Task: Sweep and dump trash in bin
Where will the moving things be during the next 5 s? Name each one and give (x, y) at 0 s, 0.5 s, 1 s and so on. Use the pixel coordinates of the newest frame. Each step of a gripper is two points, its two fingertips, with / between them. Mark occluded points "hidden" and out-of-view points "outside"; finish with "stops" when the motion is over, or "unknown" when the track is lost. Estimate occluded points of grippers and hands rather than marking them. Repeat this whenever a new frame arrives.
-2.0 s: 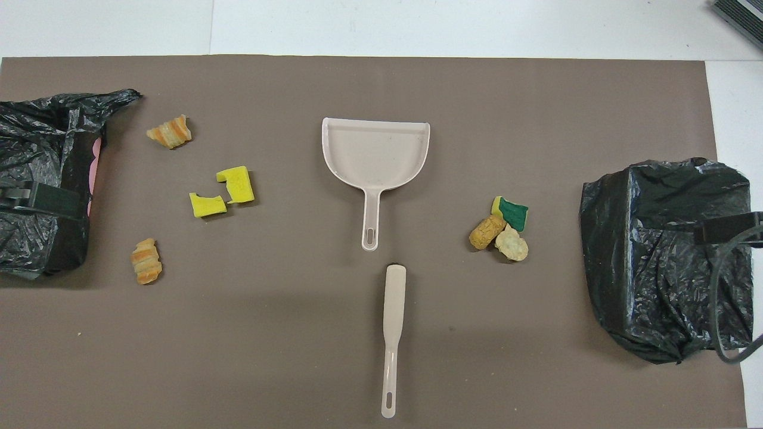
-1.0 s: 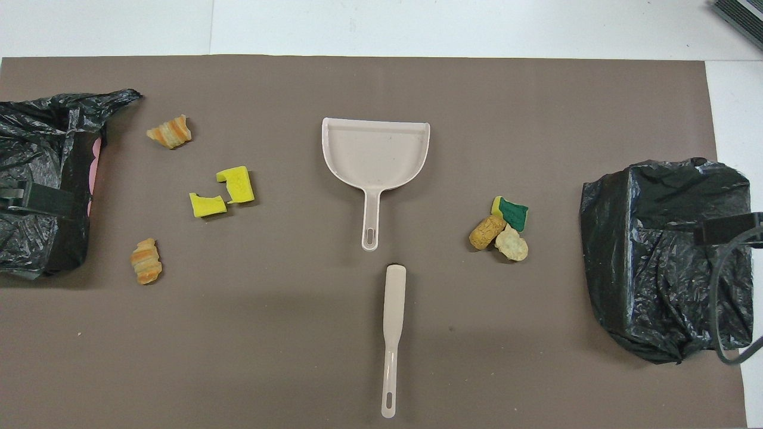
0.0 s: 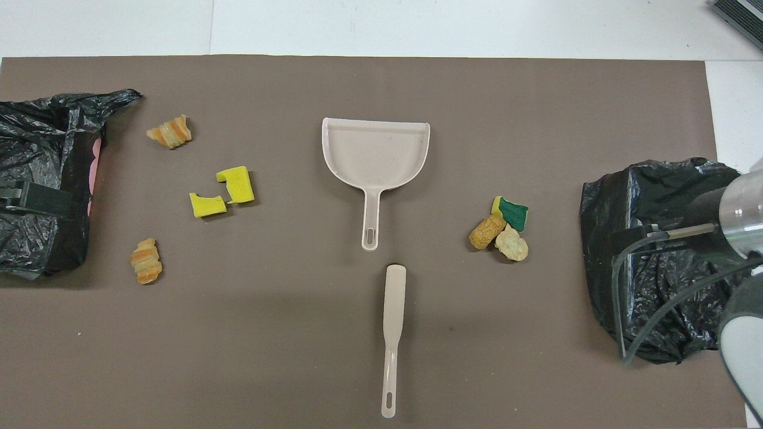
beige dustpan: (374, 162) (374, 162) (374, 162) (374, 162) (374, 162) (374, 162) (373, 161) (367, 150) (393, 134) (437, 146) (474, 175)
beige hand brush: (392, 334) (392, 334) (392, 334) (392, 334) (392, 334) (392, 334) (392, 334) (392, 334) (392, 334) (387, 334) (343, 292)
robot's left gripper: (68, 211)/outside (68, 211)/outside (68, 211)/outside (175, 233)/(116, 221) (253, 289)/(204, 271) (316, 337)/(272, 317) (378, 369)/(336, 350) (415, 376)/(371, 360) (408, 373)/(372, 362) (385, 370)/(373, 366) (345, 329)/(331, 327)
robot's right gripper: (681, 237)/(616, 245) (602, 219)/(543, 223) (491, 195)/(440, 189) (426, 194)/(381, 189) (408, 206)/(364, 204) (400, 217)/(357, 216) (388, 218)/(369, 218) (387, 214)/(373, 216) (444, 187)/(431, 193) (507, 191)/(496, 202) (559, 205)/(552, 221)

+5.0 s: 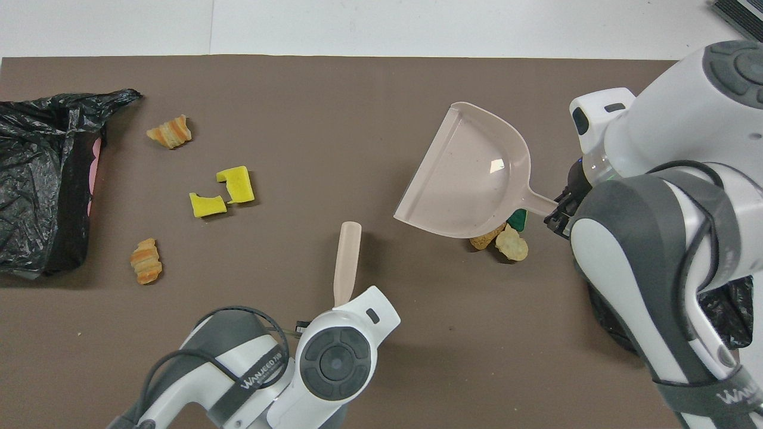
beige dustpan: (475, 175) (437, 208) (396, 226) (378, 227) (362, 235) (357, 236) stops
beige hand brush: (342, 292) (264, 220) (195, 173) (139, 152) (143, 155) (190, 197) (222, 223) (192, 234) (253, 259) (309, 271) (256, 251)
striped pastry piece: (170, 132) (170, 132) (170, 132) (170, 132) (178, 139) (223, 176) (261, 218) (261, 218) (289, 228) (340, 233) (347, 234)
larger yellow sponge piece: (236, 185) (236, 185) (236, 185) (236, 185) (237, 186) (250, 197) (288, 238) (290, 240) (316, 261) (349, 271) (352, 271)
smaller yellow sponge piece: (207, 205) hidden (207, 205) (207, 205) (209, 207) (225, 220) (263, 260) (265, 261) (280, 273) hidden (304, 277)
robot's left gripper: (344, 328)/(331, 327) (269, 258)/(255, 257) (189, 205)/(176, 203) (121, 185)/(107, 181) (128, 188)/(116, 183) (175, 233)/(165, 226) (204, 260)/(193, 252) (176, 268)/(164, 263) (249, 293)/(237, 292) (319, 312)/(306, 310) (265, 282)/(251, 284)
robot's right gripper: (559, 205)/(552, 221) (521, 227)/(516, 243) (468, 238)/(464, 254) (450, 237)/(447, 252) (430, 245)/(426, 260) (426, 247)/(422, 262) stops

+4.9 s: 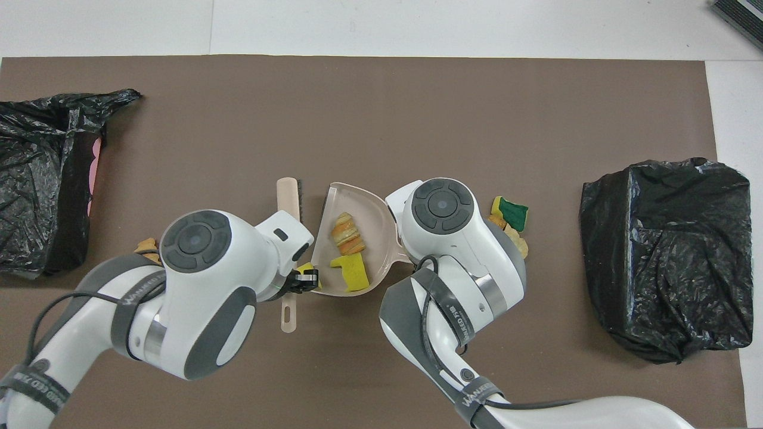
beige dustpan: (358, 241) (357, 240) (356, 240) (356, 241) (356, 241) (356, 241) (356, 241) (357, 240) (378, 229) (450, 203) (567, 199)
beige hand brush: (288, 249) (175, 256) (153, 278) (156, 295) (242, 293) (317, 287) (290, 263) (265, 242) (264, 262) (308, 309) (332, 333)
striped pastry piece: (347, 234) (347, 234) (347, 234) (347, 235) (348, 234) (350, 229) (349, 226) (349, 222) (369, 210) (440, 182) (550, 178)
striped pastry piece: (147, 261) hidden hidden (165, 260) (251, 257) (305, 263) (318, 267) (331, 270) (347, 257) (407, 231) (516, 229)
larger yellow sponge piece: (352, 272) (353, 271) (354, 271) (355, 271) (357, 269) (364, 260) (368, 256) (371, 251) (390, 241) (459, 220) (573, 220)
smaller yellow sponge piece: (304, 276) (303, 278) (304, 278) (305, 279) (313, 277) (351, 270) (353, 270) (356, 269) (373, 259) (437, 239) (550, 239)
robot's left gripper: (298, 286)/(285, 287) (191, 292)/(176, 296) (120, 332)/(104, 338) (168, 328)/(153, 332) (255, 329)/(242, 331) (340, 329)/(327, 329) (336, 307)/(322, 308) (273, 278)/(260, 279) (265, 298)/(251, 299) (313, 349)/(300, 350) (343, 370)/(330, 372)
robot's right gripper: (425, 252)/(422, 266) (425, 246)/(422, 261) (427, 244)/(425, 258) (427, 244)/(425, 258) (427, 244)/(425, 258) (427, 243)/(425, 258) (427, 243)/(425, 258) (427, 243)/(425, 258) (445, 238)/(441, 253) (525, 229)/(518, 246) (648, 232)/(640, 248)

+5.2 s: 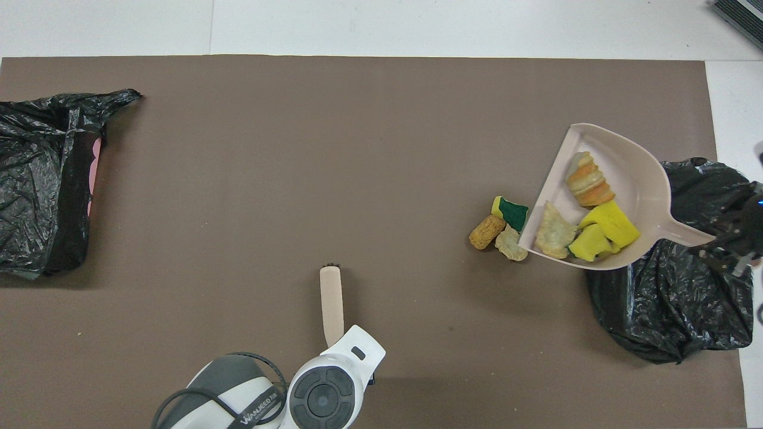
beige dustpan: (608, 200) (717, 242) (741, 249) (734, 263) (735, 260) (740, 235) (727, 213) (676, 192) (585, 172) (457, 169) (377, 169)
beige hand brush: (336, 337) (345, 355) stops
striped pastry piece: (588, 180) (705, 220) (726, 231) (675, 252) (643, 271) stops
striped pastry piece: (554, 231) (676, 275) (704, 285) (686, 303) (655, 312) stops
larger yellow sponge piece: (613, 223) (734, 261) (753, 264) (738, 274) (697, 277) (682, 255) (672, 242) hidden (676, 235) stops
smaller yellow sponge piece: (590, 242) (715, 285) (744, 292) (729, 302) (691, 312) (693, 299) (694, 292) stops
robot's left gripper: (343, 373)/(330, 374) (356, 391)/(343, 393) (368, 367)/(326, 375) (309, 269)/(262, 282) (213, 208)/(162, 217) (133, 187)/(76, 189) (62, 182)/outside (64, 188)/outside (65, 188)/outside (70, 195)/(3, 196) (58, 198)/outside
robot's right gripper: (696, 233)/(689, 250) outside outside outside outside outside outside outside (644, 244)/(624, 254) (478, 240)/(460, 242) (366, 232)/(350, 231)

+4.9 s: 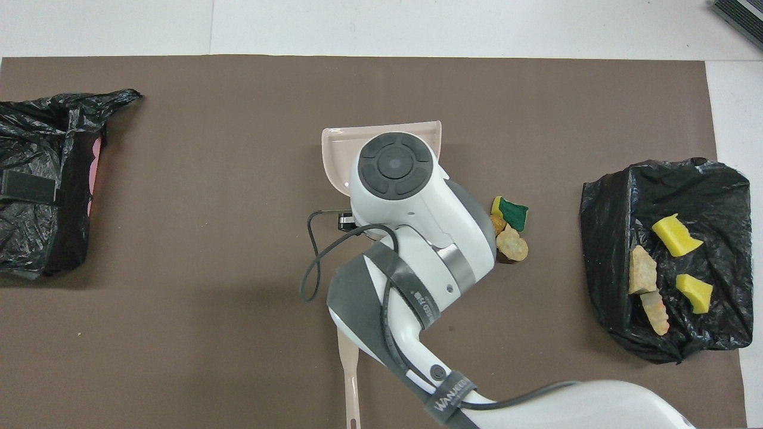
beige dustpan: (383, 167) (361, 176) (349, 182) stops
beige hand brush: (349, 359) (349, 359) (349, 359) (349, 359) (349, 359) (349, 359) (349, 359) (349, 359) (351, 358) (382, 334) (482, 291)
robot's left gripper: (57, 198)/outside (62, 202)/outside (48, 207)/outside (49, 208)/outside (49, 208)/outside (50, 208)/outside (87, 213)/(22, 205) (146, 206)/(87, 193) (162, 185)/(105, 171) (234, 176)/(182, 157) (328, 214)/(281, 200)
robot's right gripper: (389, 232)/(372, 231) (353, 234)/(338, 233) (357, 230)/(334, 228) (391, 223)/(344, 219) (409, 256)/(356, 255) (401, 341)/(349, 347) (379, 397)/(332, 403) (382, 408)/(338, 413) (364, 405)/(351, 407) (385, 384)/(372, 384) (483, 348)/(468, 347)

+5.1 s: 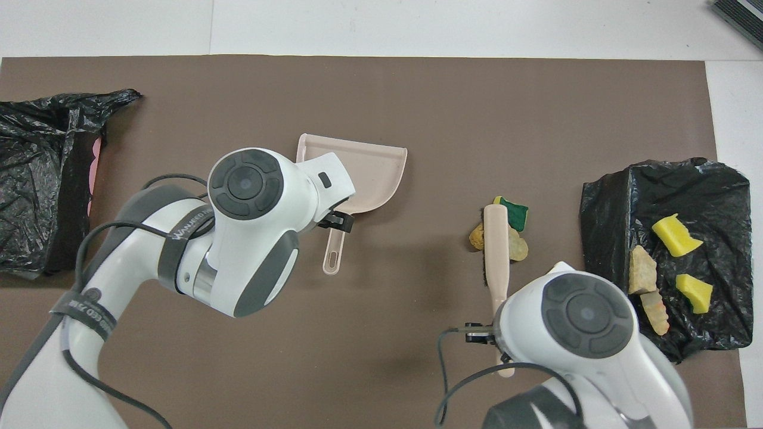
beige dustpan: (349, 182) (349, 182) (349, 182) (354, 181) (353, 189) (361, 216) (367, 232) (366, 234) (362, 225) (349, 205) (292, 181)
beige hand brush: (500, 284) (573, 252) (560, 247) (531, 249) (495, 256) (517, 267) (519, 277) (467, 290) (419, 293) (424, 282) (431, 310)
brown nugget: (486, 231) (486, 231) (486, 231) (477, 235) (448, 248) (439, 253) (440, 253) (402, 250) (351, 230) (333, 205) (273, 178)
green and yellow sponge piece: (510, 213) (510, 213) (510, 213) (499, 217) (467, 224) (460, 221) (461, 218) (432, 218) (391, 211) (369, 189) (303, 155)
pale striped pastry piece: (511, 244) (511, 244) (511, 244) (503, 248) (473, 260) (468, 259) (471, 256) (439, 257) (383, 248) (357, 224) (296, 202)
robot's left gripper: (335, 220)/(290, 206) (354, 243)/(310, 231) (348, 249)/(311, 239) (336, 248)/(322, 243) (296, 230)/(286, 219) (285, 238)/(284, 224) (294, 247)/(293, 232) (294, 250)/(293, 235) (298, 245)/(296, 231) (278, 222)/(277, 207) (222, 191)/(222, 175)
robot's right gripper: (506, 339)/(491, 338) (598, 293)/(583, 294) (579, 289)/(565, 291) (550, 286)/(537, 287) (498, 303)/(485, 303) (540, 312)/(526, 312) (539, 320)/(525, 320) (481, 332)/(469, 332) (411, 341)/(398, 339) (431, 332)/(417, 332) (451, 360)/(435, 360)

